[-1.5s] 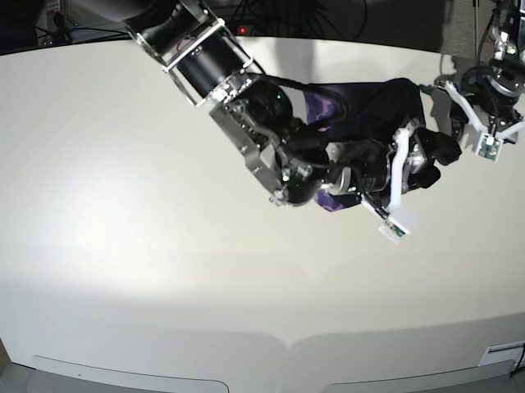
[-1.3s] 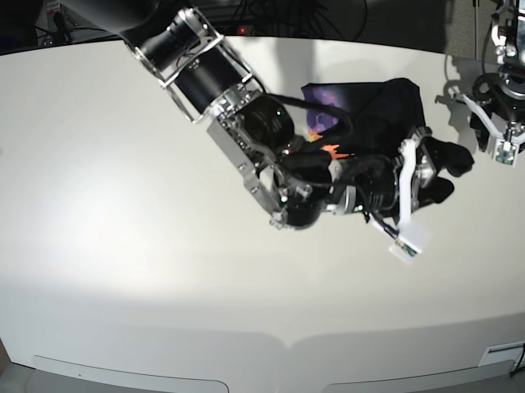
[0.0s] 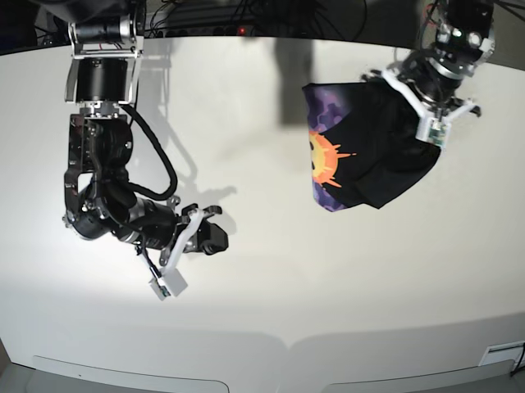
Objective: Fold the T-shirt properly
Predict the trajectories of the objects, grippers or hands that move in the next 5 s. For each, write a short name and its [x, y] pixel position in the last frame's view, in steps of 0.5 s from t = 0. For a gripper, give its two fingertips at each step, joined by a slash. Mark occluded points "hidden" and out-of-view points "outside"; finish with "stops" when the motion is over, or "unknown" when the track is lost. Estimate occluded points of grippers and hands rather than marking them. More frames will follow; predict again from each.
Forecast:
black T-shirt with sun print: [369, 142] [373, 143] [376, 143] [369, 148] [330, 153] [327, 148] [330, 149] [339, 152] [341, 160] stops
robot's left gripper: [397, 133]/[397, 133] [477, 157]/[477, 157] [414, 143]/[414, 143] [425, 149]/[425, 148] [367, 192]/[367, 192] [408, 207]/[407, 207] [394, 133]/[394, 133] [372, 176]/[372, 176] [378, 207]/[378, 207] [441, 156]/[441, 156] [464, 41]/[464, 41]
robot's right gripper: [228, 257]/[228, 257] [230, 257]/[229, 257] [242, 251]/[242, 251] [354, 210]/[353, 211] [314, 199]/[314, 199] [305, 188]/[304, 189] [255, 148]/[255, 149] [282, 111]/[281, 112] [283, 119]/[283, 120] [224, 140]/[223, 141] [139, 59]/[139, 60]

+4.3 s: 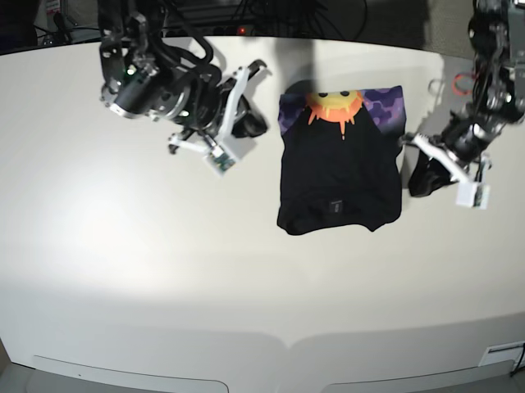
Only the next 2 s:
robot's left gripper: [406, 189]/[406, 189] [472, 82]/[472, 82] [447, 6]/[447, 6] outside outside
robot's right gripper: [267, 141]/[266, 141] [162, 97]/[161, 97] [138, 5]/[137, 6] outside outside

